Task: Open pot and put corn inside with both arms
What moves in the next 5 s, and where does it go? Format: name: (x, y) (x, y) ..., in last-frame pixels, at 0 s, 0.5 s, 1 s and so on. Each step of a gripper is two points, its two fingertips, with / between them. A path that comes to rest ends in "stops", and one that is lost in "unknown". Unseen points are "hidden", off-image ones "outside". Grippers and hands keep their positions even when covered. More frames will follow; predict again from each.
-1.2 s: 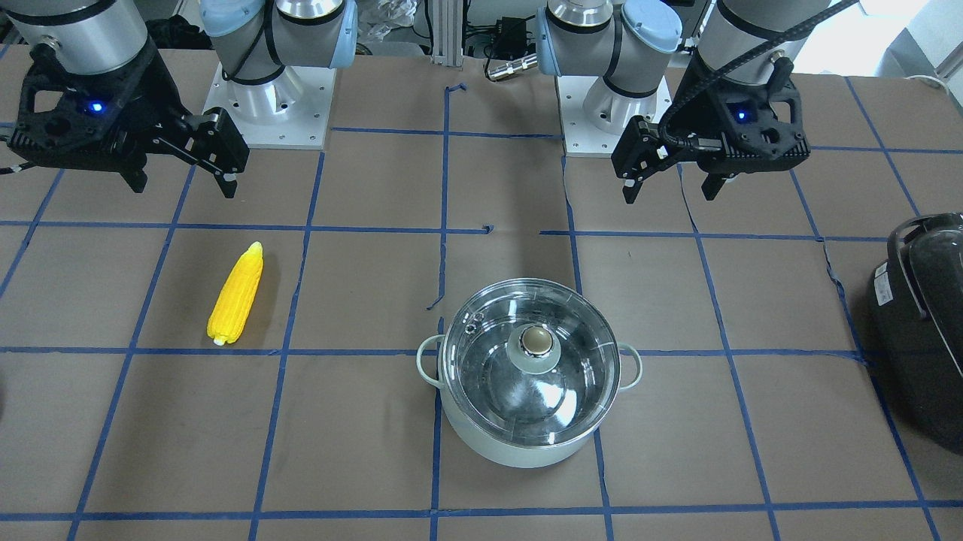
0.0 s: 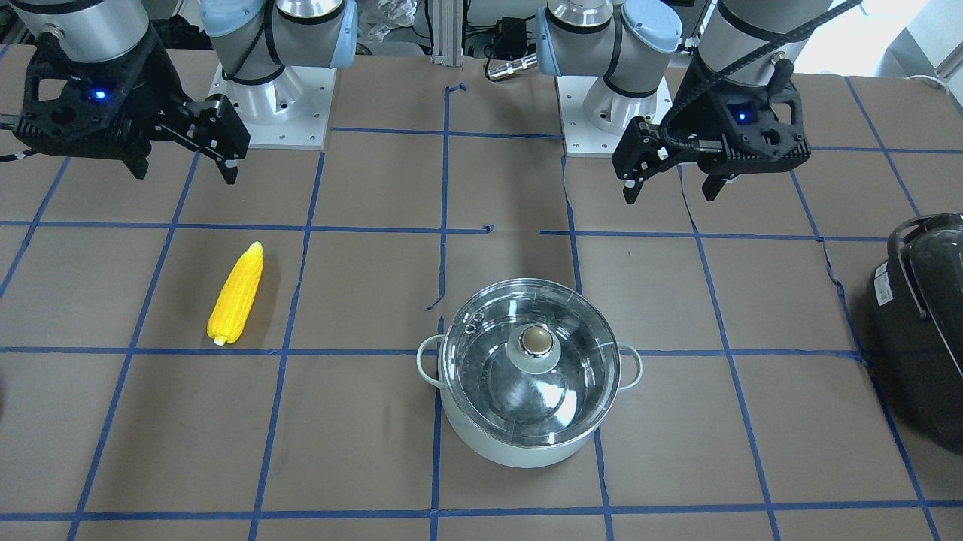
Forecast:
yellow corn cob: (236, 293) (236, 293) (236, 293) (236, 293) (236, 293) (236, 293) (236, 293) (236, 293) (236, 293) (262, 313) (310, 351)
glass pot lid: (531, 359) (531, 359) (531, 359) (531, 359) (531, 359) (531, 359) (531, 359) (531, 359) (531, 359) (586, 363) (687, 369)
robot's left gripper: (701, 197)/(630, 200) (702, 197)/(630, 200) (701, 197)/(629, 200) (694, 225)/(623, 230) (616, 283)/(547, 290) (574, 340)/(507, 347) (557, 349)/(491, 349) (556, 348)/(494, 347) (548, 352)/(512, 352) (596, 353)/(559, 355) (725, 367)/(688, 367)
robot's right gripper: (232, 180)/(149, 175) (231, 180)/(147, 175) (231, 181)/(148, 176) (229, 188)/(145, 182) (195, 237)/(114, 224) (232, 296)/(167, 284) (256, 299)/(201, 287) (265, 298)/(212, 286) (264, 299)/(215, 288) (249, 310)/(226, 305) (282, 341)/(259, 338)

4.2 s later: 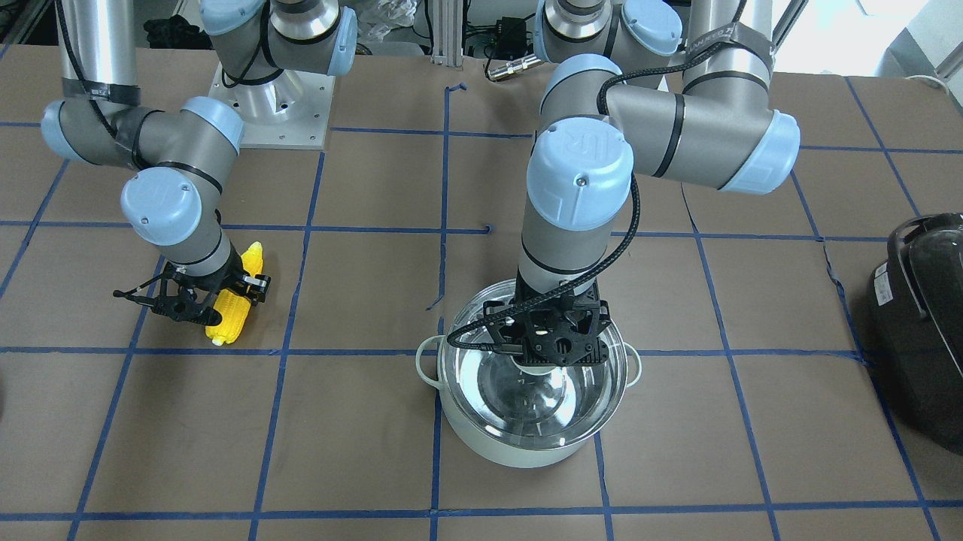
yellow corn cob: (236, 293) (284, 330) (331, 368) (461, 379) (508, 381) (517, 381) stops
glass pot lid: (531, 359) (632, 365) (733, 372) (750, 370) (741, 370) (730, 371) stops
robot's left gripper: (555, 351)/(519, 352) (650, 358)/(612, 361) (766, 367)/(729, 367) (781, 365)/(749, 364) (752, 363)/(724, 362) (745, 364)/(717, 364) (781, 366)/(725, 364) (782, 332)/(713, 323) (694, 227)/(618, 222) (659, 173)/(586, 169) (660, 165)/(587, 161)
robot's right gripper: (257, 301)/(223, 293) (252, 325)/(232, 321) (330, 355)/(306, 353) (487, 368)/(463, 367) (538, 362)/(515, 362) (556, 364)/(509, 366) (522, 361)/(452, 359) (389, 332)/(316, 323) (290, 281)/(210, 273) (251, 233)/(168, 235) (239, 212)/(155, 216)

